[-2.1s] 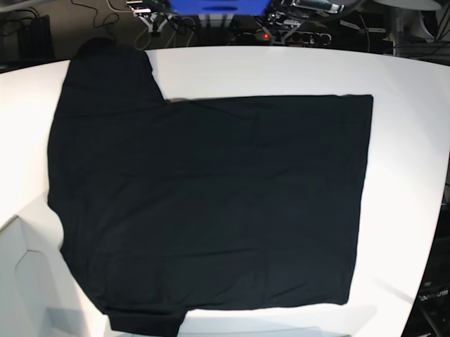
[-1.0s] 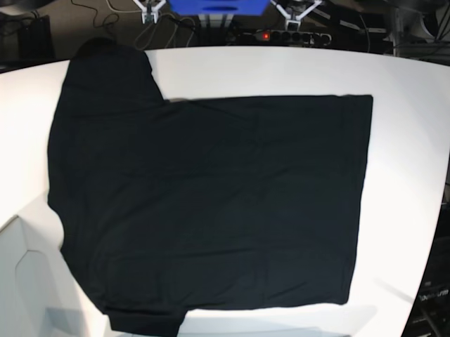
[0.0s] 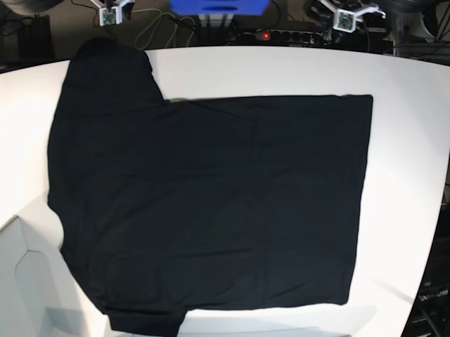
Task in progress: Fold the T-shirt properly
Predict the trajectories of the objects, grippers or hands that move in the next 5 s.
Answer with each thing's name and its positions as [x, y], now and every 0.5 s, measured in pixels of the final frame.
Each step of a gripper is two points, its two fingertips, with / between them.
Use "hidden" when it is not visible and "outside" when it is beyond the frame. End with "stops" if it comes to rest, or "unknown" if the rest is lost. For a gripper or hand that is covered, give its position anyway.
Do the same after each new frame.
black T-shirt: [199, 194] [199, 194] [199, 194] [199, 194] [199, 194] [199, 194] [199, 194] [199, 194] [199, 194] [200, 197] [203, 225]
robot's left gripper: [335, 38]/[324, 35] [374, 67]/[350, 67] [388, 88]/[366, 91] [377, 95]/[358, 101] [372, 99]/[356, 103] [365, 100]/[364, 100] [365, 100]/[364, 100] [365, 99]/[364, 100] [368, 99]/[367, 100] [379, 111]/[378, 111] [387, 153]/[386, 153]
robot's right gripper: [128, 21]/[125, 21] [124, 53]/[105, 54] [100, 80]/[81, 80] [100, 81]/[79, 82] [100, 81]/[78, 82] [95, 91]/[73, 92] [79, 89]/[55, 88] [86, 94]/[65, 96] [72, 92]/[70, 92] [62, 113]/[60, 113] [52, 180]/[50, 180]

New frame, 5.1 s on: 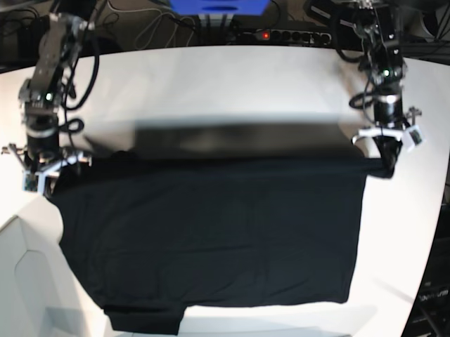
black T-shirt: [203, 231] [207, 240] [206, 242] [205, 242] [205, 242] [205, 241] [205, 241] [202, 235] [202, 216] [209, 205] [211, 218]
robot's left gripper: [390, 166]/[389, 167] [390, 221]/[389, 221] [369, 229]/[369, 229] [376, 227]/[363, 235] [375, 182]/[355, 193] [369, 182]/[356, 190] [364, 184]/[362, 185] [363, 182]/[362, 183] [361, 154]/[360, 154] [385, 145]/[384, 145] [403, 195]/[401, 196]
robot's right gripper: [51, 195]/[49, 195] [73, 249]/[71, 249] [83, 259]/[82, 259] [86, 252]/[75, 251] [89, 246]/[64, 246] [64, 207]/[41, 204] [60, 185]/[39, 181] [48, 178]/[47, 178] [39, 166]/[38, 166] [40, 159]/[39, 159] [31, 241]/[29, 241]

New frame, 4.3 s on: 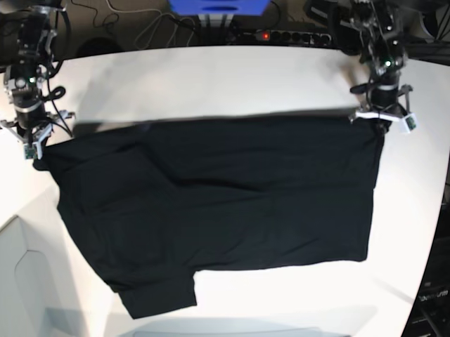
black T-shirt: [207, 200] [210, 213] [213, 225] [212, 204] [210, 175] [208, 156] [209, 153] [210, 150] stops
robot's left gripper: [381, 137]/[380, 137] [390, 179]/[389, 180] [404, 188]/[403, 189] [384, 135]/[383, 136] [380, 99]/[378, 99] [392, 88]/[391, 88] [392, 86]/[391, 87] [412, 69]/[395, 82] [440, 116]/[423, 133] [412, 199]/[393, 214] [388, 207]/[369, 218]
robot's right gripper: [42, 152]/[41, 152] [34, 208]/[33, 208] [30, 224]/[28, 224] [42, 156]/[40, 156] [39, 108]/[38, 109] [40, 84]/[39, 84] [49, 71]/[48, 71] [54, 76]/[35, 79] [41, 160]/[21, 160] [98, 247]/[79, 248] [95, 230]/[77, 228]

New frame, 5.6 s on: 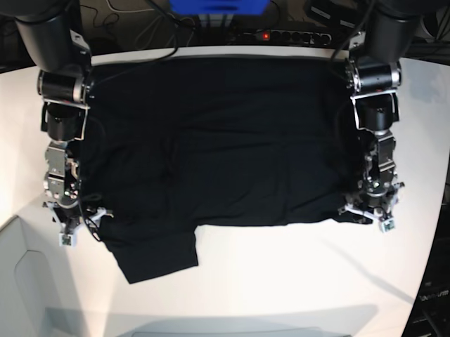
black T-shirt: [210, 150] [210, 150] [210, 148] [213, 140] [216, 128] [215, 120] [213, 113] [212, 109] stops
robot's left gripper: [375, 210]/[360, 217] [366, 213]/[365, 214] [365, 209]/[364, 209] [390, 208]/[389, 209] [390, 176]/[389, 176] [395, 130]/[394, 131] [392, 121]/[391, 121] [390, 119]/[390, 120] [380, 119]/[379, 119] stops
robot's right gripper: [97, 226]/[79, 223] [92, 225]/[91, 225] [87, 229]/[86, 229] [87, 224]/[85, 224] [67, 198]/[65, 198] [66, 162]/[64, 162] [69, 150]/[67, 150] [59, 152]/[40, 153] [104, 195]/[83, 199] [114, 190]/[95, 192] [120, 179]/[119, 179]

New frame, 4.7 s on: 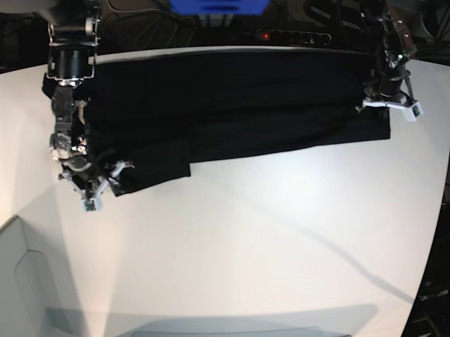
robot's right gripper: [120, 186]/[105, 188] [121, 189]/[119, 189] [93, 153]/[92, 153] [95, 116]/[94, 116] [82, 96]/[81, 96] [84, 78]/[83, 78] [66, 112]/[50, 111] [83, 125]/[63, 125] [92, 122]/[74, 124] [76, 118]/[74, 118] [74, 116]/[73, 117]

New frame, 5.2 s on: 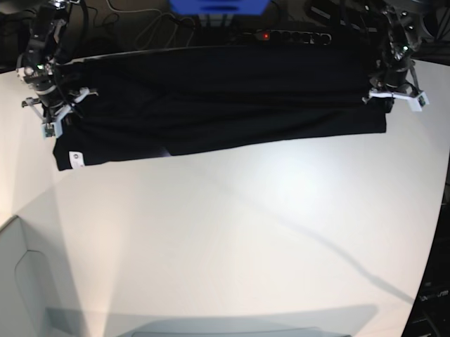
black T-shirt: [213, 100] [212, 117] [210, 133] [211, 132] [211, 130] [212, 130] [212, 130] [212, 130] [215, 131] stops
robot's left gripper: [386, 108]/[385, 108] [371, 115]/[371, 116] [366, 144]/[365, 144] [382, 133]/[381, 133] [385, 132]/[384, 133] [393, 134]/[387, 138] [422, 123]/[412, 130] [389, 128]/[378, 136] [374, 122]/[365, 129] stops
robot's right gripper: [73, 121]/[71, 121] [78, 127]/[77, 127] [75, 148]/[73, 148] [75, 148]/[74, 148] [76, 148]/[74, 148] [76, 148]/[74, 148] [76, 148]/[74, 148] [76, 150]/[74, 151] [76, 156]/[57, 160] [88, 113]/[66, 118] [91, 105]/[69, 110]

